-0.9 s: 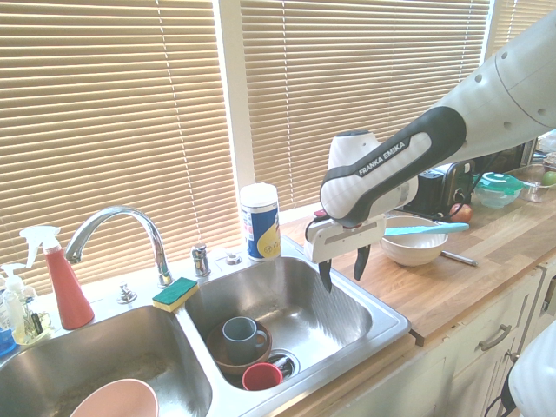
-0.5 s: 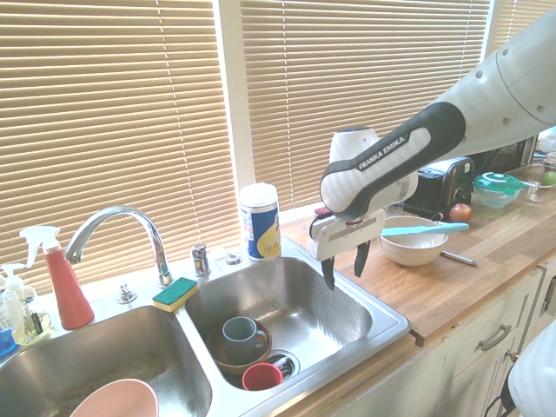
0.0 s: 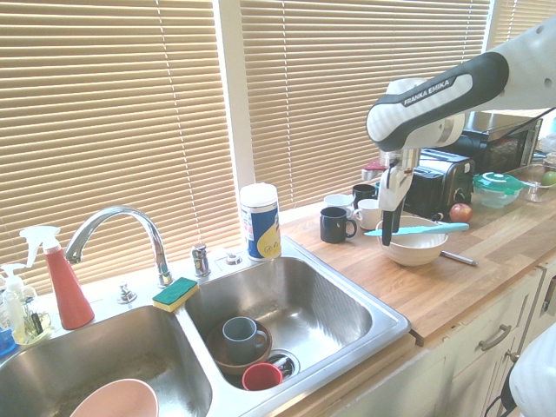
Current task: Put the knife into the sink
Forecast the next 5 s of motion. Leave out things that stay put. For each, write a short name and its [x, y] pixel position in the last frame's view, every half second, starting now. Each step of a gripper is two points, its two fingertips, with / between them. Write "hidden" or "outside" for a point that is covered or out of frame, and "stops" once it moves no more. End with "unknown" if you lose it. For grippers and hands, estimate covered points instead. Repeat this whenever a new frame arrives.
light blue knife: [419, 229] [419, 229] [419, 229] [419, 229] [419, 229] [421, 231] [423, 232] [425, 222] [418, 209] [392, 199] [336, 222]
robot gripper with black fingers: [386, 245]/[394, 232] [442, 226]/[434, 215] [440, 234]/[433, 221] [434, 243]/[428, 228] [435, 243]/[431, 230] [437, 243]/[434, 234] [439, 242]/[437, 238] [439, 230]/[438, 226] [430, 214]/[429, 210] [400, 206]/[400, 203] [335, 230]/[338, 228]

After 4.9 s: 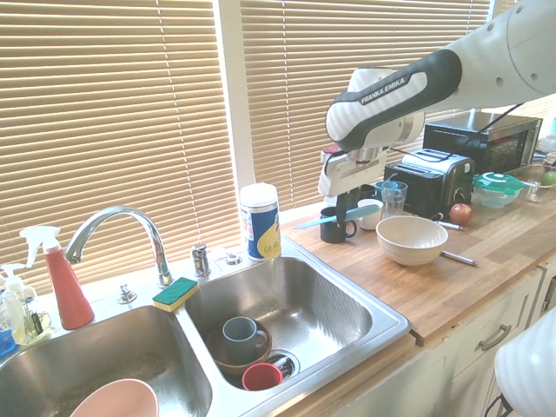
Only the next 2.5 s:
light blue knife: [341, 217] [308, 250] [280, 282] [285, 309] [289, 336] [292, 354]
robot gripper with black fingers: [340, 226]/[342, 223] [306, 258]/[310, 255] [278, 290]/[282, 287] [281, 316]/[288, 311] [284, 342]/[293, 336] [286, 359]/[297, 353]

